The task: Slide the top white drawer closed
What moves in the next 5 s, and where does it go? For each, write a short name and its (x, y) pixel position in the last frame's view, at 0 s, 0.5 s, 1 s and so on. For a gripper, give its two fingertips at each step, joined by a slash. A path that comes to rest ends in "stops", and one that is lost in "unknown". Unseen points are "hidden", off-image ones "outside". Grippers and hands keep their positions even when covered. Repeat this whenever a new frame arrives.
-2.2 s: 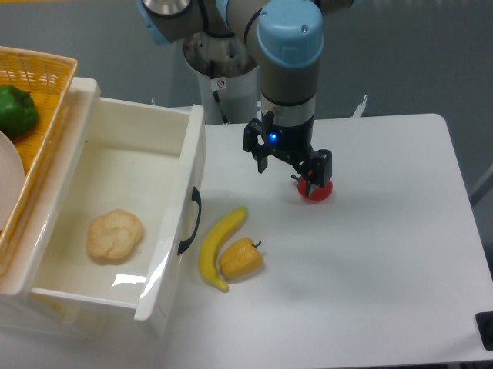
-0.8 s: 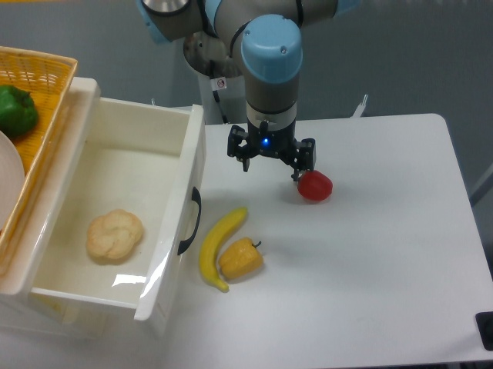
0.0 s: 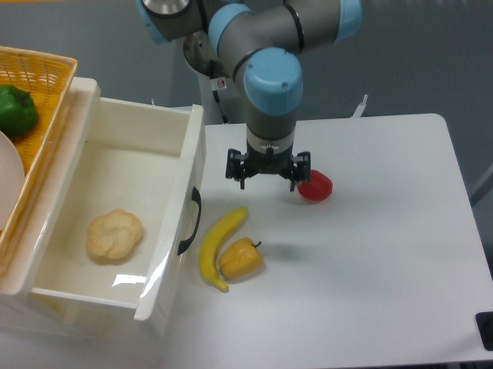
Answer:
top white drawer with black handle: (120, 211) (120, 211) (120, 211) (120, 211) (120, 211) (120, 211) (120, 211) (120, 211) (119, 210) (116, 209) (106, 208)
round bread roll: (114, 234) (114, 234) (114, 234) (114, 234) (114, 234) (114, 234) (114, 234) (114, 234) (112, 234) (109, 234) (100, 232)
gripper: (290, 184)/(245, 183) (282, 217)/(237, 213) (282, 224)/(238, 220) (281, 231)/(238, 227) (268, 236)/(225, 231) (263, 240)/(221, 234) (261, 241)/(219, 235) (258, 242)/(215, 235) (254, 243)/(212, 236) (248, 244)/(206, 236) (239, 245)/(197, 235)

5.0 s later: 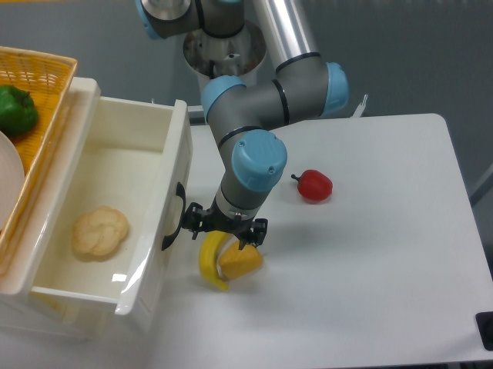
top white drawer with black handle: (106, 208) (92, 206) (78, 204) (63, 202) (50, 200) (41, 199) (39, 199) stops
round bread roll: (100, 232) (85, 230) (71, 228) (57, 225) (45, 224) hidden hidden hidden hidden hidden hidden
gripper: (239, 245)/(197, 235) (225, 244)/(182, 234) (208, 244)/(165, 231) (196, 244)/(153, 229) (181, 244)/(139, 228) (173, 243)/(131, 226) (169, 243)/(128, 225) (171, 244)/(129, 226) (219, 248)/(176, 228) (279, 236)/(238, 216) (326, 227)/(288, 203)

